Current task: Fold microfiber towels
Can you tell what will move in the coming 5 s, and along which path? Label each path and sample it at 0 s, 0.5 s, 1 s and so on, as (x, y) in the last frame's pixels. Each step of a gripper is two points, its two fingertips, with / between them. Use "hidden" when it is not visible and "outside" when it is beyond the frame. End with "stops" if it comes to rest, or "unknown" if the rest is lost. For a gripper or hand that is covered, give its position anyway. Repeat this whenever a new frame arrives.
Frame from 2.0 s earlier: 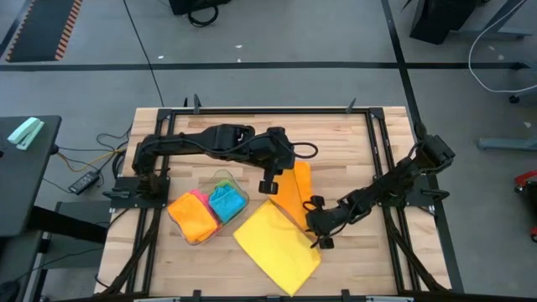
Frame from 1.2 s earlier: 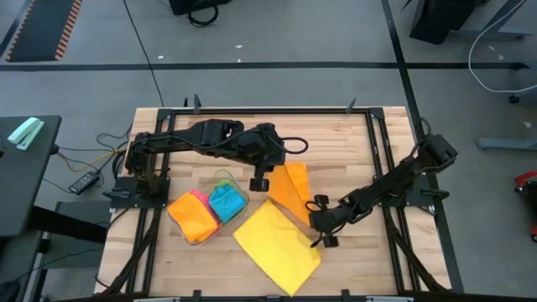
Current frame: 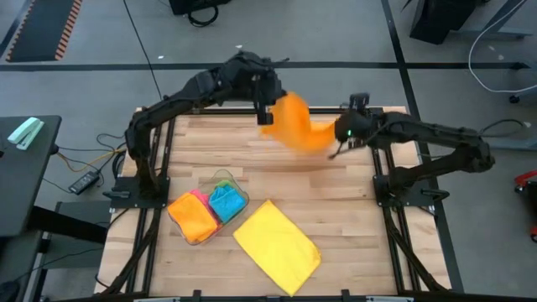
orange microfiber towel: (300, 128) (306, 139) (307, 190) (319, 206) (326, 210) (326, 210) (325, 210) (319, 209) (310, 203) (306, 200) (305, 200)
robot's left gripper: (288, 98)/(288, 99) (280, 155)/(280, 156) (281, 192)/(280, 193) (282, 204)/(281, 207) (293, 202)/(291, 209) (293, 206)/(288, 213) (298, 201)/(292, 204) (286, 194)/(286, 195) (276, 185)/(274, 190) (284, 205)/(276, 216) (286, 219)/(282, 227)
robot's right gripper: (347, 116)/(347, 116) (344, 147)/(344, 146) (353, 191)/(353, 190) (361, 200)/(360, 199) (358, 204)/(358, 203) (353, 204)/(353, 203) (353, 204)/(352, 204) (347, 206)/(347, 206) (343, 206)/(343, 206) stops

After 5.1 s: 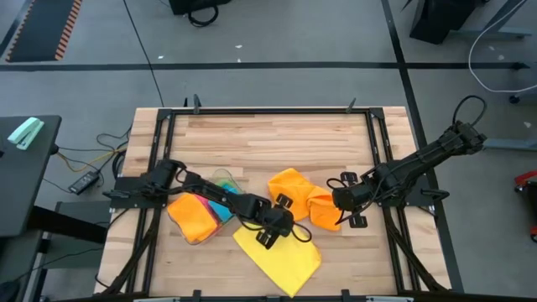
orange microfiber towel: (305, 200) (305, 200) (310, 202) (311, 185) (309, 153) (305, 168) (300, 206) (300, 210) stops
robot's left gripper: (287, 219)/(283, 227) (286, 220)/(286, 220) (283, 204)/(282, 205) (280, 176)/(280, 176) (278, 128)/(279, 129) (280, 197)/(279, 198) (274, 234)/(274, 235) (269, 235)/(269, 236) (279, 236)/(279, 237) (288, 238)/(288, 238) (297, 230)/(297, 230)
robot's right gripper: (341, 207)/(341, 207) (340, 207)/(340, 207) (346, 203)/(345, 202) (352, 162)/(352, 162) (356, 118)/(356, 117) (342, 181)/(342, 181) (341, 225)/(341, 224) (341, 242)/(337, 233) (338, 244)/(336, 235) (305, 239)/(305, 230) (298, 238)/(299, 230)

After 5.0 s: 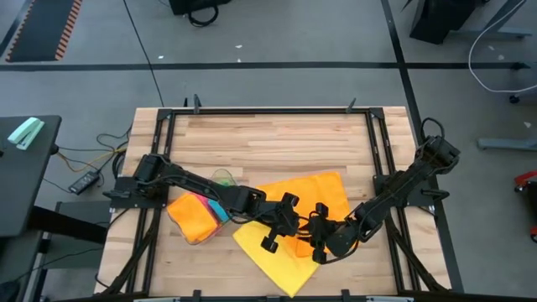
robot's left gripper: (297, 230)/(297, 230) (297, 229)/(297, 230) (276, 213)/(272, 225) (268, 202)/(264, 210) (266, 201)/(265, 201) (262, 197)/(262, 198) (243, 198)/(243, 198) (254, 199)/(254, 199) (275, 185)/(275, 185) (294, 182)/(294, 182) (300, 178)/(299, 178)
robot's right gripper: (298, 238)/(299, 230) (297, 230)/(297, 229) (306, 230)/(306, 230) (316, 231)/(316, 230) (317, 231)/(317, 230) (317, 244)/(317, 243) (296, 254)/(296, 254) (306, 251)/(306, 250) (323, 235)/(323, 235) (332, 231)/(332, 230) (332, 231)/(333, 229)

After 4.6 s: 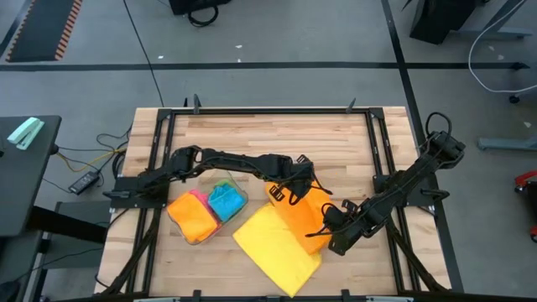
robot's left gripper: (298, 180)/(297, 181) (302, 177)/(301, 178) (309, 173)/(307, 176) (311, 172)/(307, 176) (306, 169)/(302, 172) (302, 168)/(298, 170) (303, 168)/(300, 171) (303, 168)/(302, 168) (309, 167)/(309, 167) (312, 166)/(312, 166) (315, 166)/(315, 166)

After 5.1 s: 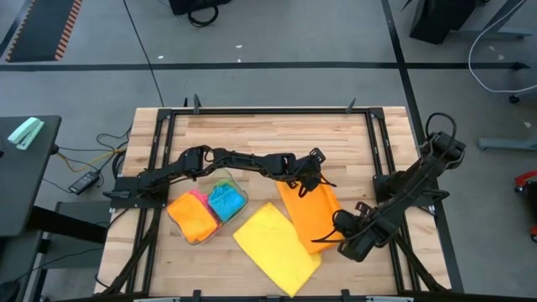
orange microfiber towel: (311, 211) (312, 211) (313, 211) (313, 211) (314, 211) (314, 211) (314, 211) (318, 214) (325, 224) (332, 234) (336, 237)
robot's left gripper: (315, 166)/(315, 167) (316, 169)/(316, 169) (319, 167)/(317, 170) (320, 174)/(317, 177) (318, 188)/(316, 191) (316, 212)/(314, 214) (315, 212)/(314, 214) (318, 212)/(317, 214) (318, 212)/(317, 214) (317, 213)/(316, 215) (315, 219)/(315, 220)
robot's right gripper: (345, 232)/(345, 231) (346, 237)/(347, 234) (352, 239)/(356, 232) (335, 241)/(337, 233) (350, 236)/(353, 230) (347, 240)/(347, 233) (335, 247)/(332, 240) (336, 244)/(334, 238) (340, 243)/(340, 243) (357, 270)/(356, 270) (353, 261)/(353, 261)

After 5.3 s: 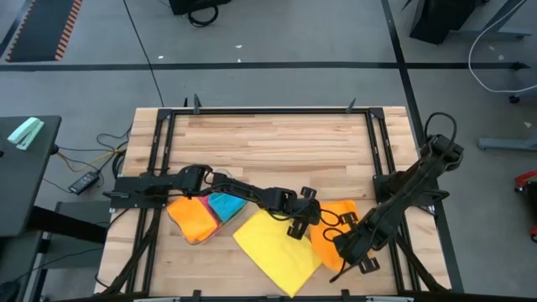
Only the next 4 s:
orange microfiber towel: (335, 233) (332, 227) (333, 224) (334, 222) (333, 220) stops
robot's left gripper: (313, 217)/(313, 217) (314, 216)/(314, 217) (313, 213)/(313, 213) (310, 211)/(310, 212) (306, 204)/(306, 206) (305, 209)/(305, 210) (307, 214)/(306, 215) stops
robot's right gripper: (351, 250)/(351, 250) (345, 227)/(345, 227) (343, 222)/(343, 222) (336, 212)/(336, 212) (330, 205)/(330, 205) (328, 204)/(327, 203) (330, 202)/(329, 197) (329, 207)/(327, 196) (327, 220)/(330, 212)

